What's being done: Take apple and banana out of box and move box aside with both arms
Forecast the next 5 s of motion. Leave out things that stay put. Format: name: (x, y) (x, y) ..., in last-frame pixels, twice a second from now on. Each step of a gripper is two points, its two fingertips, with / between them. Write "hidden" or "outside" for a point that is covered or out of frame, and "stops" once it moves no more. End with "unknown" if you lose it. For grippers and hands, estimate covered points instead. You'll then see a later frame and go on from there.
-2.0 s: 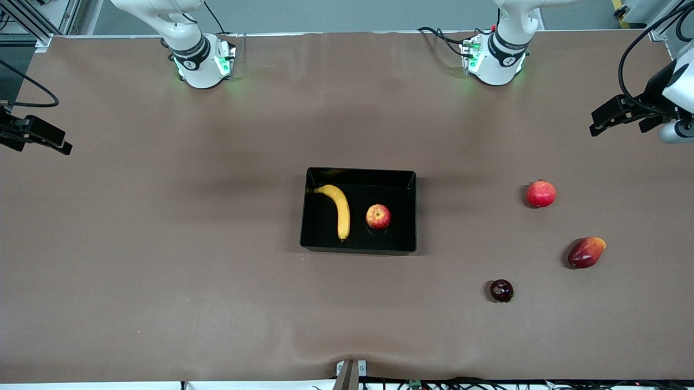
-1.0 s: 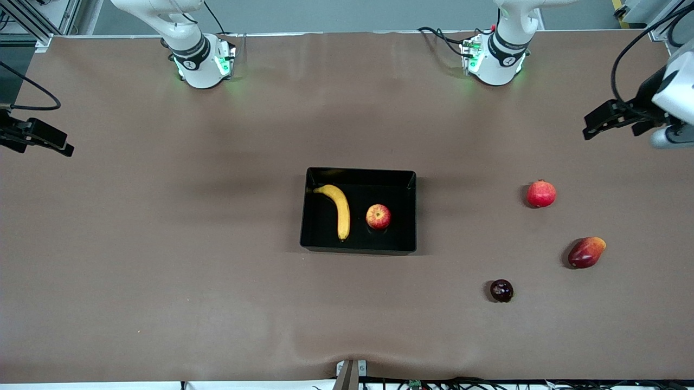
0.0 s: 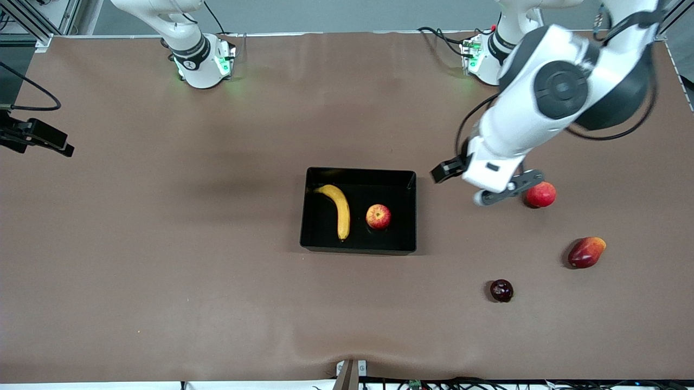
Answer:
red-yellow apple: (378, 217) (378, 217) (378, 217) hidden hidden hidden hidden hidden (552, 242) (551, 267) (544, 282)
robot's left gripper: (438, 180)/(472, 165) (386, 205)/(415, 186) (362, 211)/(388, 194) (365, 216)/(391, 200) (365, 219)/(389, 204) (366, 219)/(385, 208) (385, 219)/(407, 205) (494, 234)/(521, 223) (539, 241)/(564, 233) (536, 267)/(559, 261) (531, 282)/(553, 277)
robot's right gripper: (28, 150)/(71, 153) (36, 158)/(79, 161) (70, 201)/(111, 202) (99, 236)/(137, 236) (121, 273)/(156, 272) (132, 287)/(167, 287) (148, 297)/(183, 296) (175, 293)/(209, 290) (216, 271)/(249, 264) (223, 260)/(255, 254) (221, 241)/(253, 234)

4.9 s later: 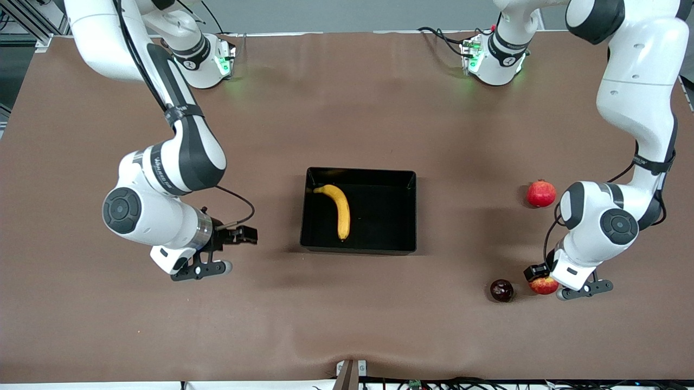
yellow banana: (338, 209) (338, 209) (338, 209) (338, 209) (338, 209) (338, 209) (338, 209) (338, 209) (338, 211) (341, 212) (363, 216)
robot's left gripper: (531, 280)/(553, 275) (532, 281)/(561, 275) (508, 249)/(542, 243) (408, 214)/(442, 213) (345, 207)/(377, 205) (330, 211)/(359, 210) (330, 211)/(357, 210) (331, 212)/(356, 211) (336, 215)/(347, 215) (342, 216)/(354, 215) (356, 222)/(370, 220)
robot's right gripper: (223, 246)/(255, 240) (204, 233)/(237, 227) (202, 233)/(235, 227) (178, 238)/(210, 235) (179, 237)/(211, 234) (180, 237)/(211, 234) (185, 236)/(217, 233) (195, 233)/(227, 229) (198, 226)/(230, 222) (226, 212)/(259, 211) (244, 211)/(276, 211)

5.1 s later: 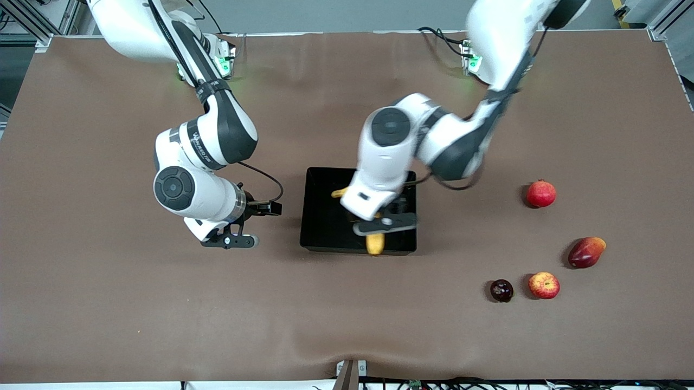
yellow banana: (367, 217) (433, 212) (482, 212) (514, 218) (516, 219) (514, 220) (511, 221) (509, 224) (508, 227) stops
black box: (359, 210) (359, 210) (359, 210) (359, 210) (332, 221) (300, 233) (257, 240) (186, 235) (136, 232) stops
robot's left gripper: (364, 223)/(378, 221) (433, 218)/(447, 217) (482, 217)/(496, 218) (514, 225)/(527, 226) (511, 224)/(524, 223) (510, 222)/(522, 221) (507, 226)/(520, 225) (503, 228)/(516, 227) (510, 234)/(522, 233) (508, 236)/(521, 235) (527, 237)/(559, 233)
robot's right gripper: (244, 211)/(276, 211) (271, 218)/(301, 216) (289, 211)/(318, 207) (297, 207)/(315, 205) (307, 205)/(308, 205) (280, 216)/(281, 216) (199, 232)/(200, 232) (117, 230)/(118, 230) (94, 224)/(94, 224) (97, 227)/(97, 227) (85, 231)/(100, 232)

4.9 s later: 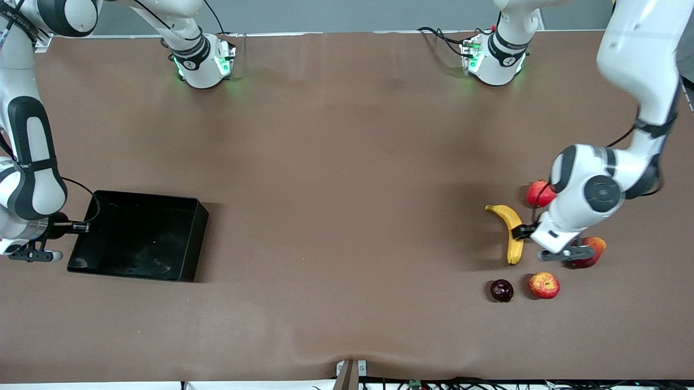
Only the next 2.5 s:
robot's left gripper: (518, 238)/(549, 235) (585, 223)/(627, 213) (618, 186)/(667, 174) (616, 146)/(666, 140) (604, 131)/(651, 128) (599, 133)/(646, 130)
robot's right gripper: (89, 230)/(101, 230) (38, 238)/(70, 237) (46, 196)/(85, 193) (47, 138)/(91, 138) stops

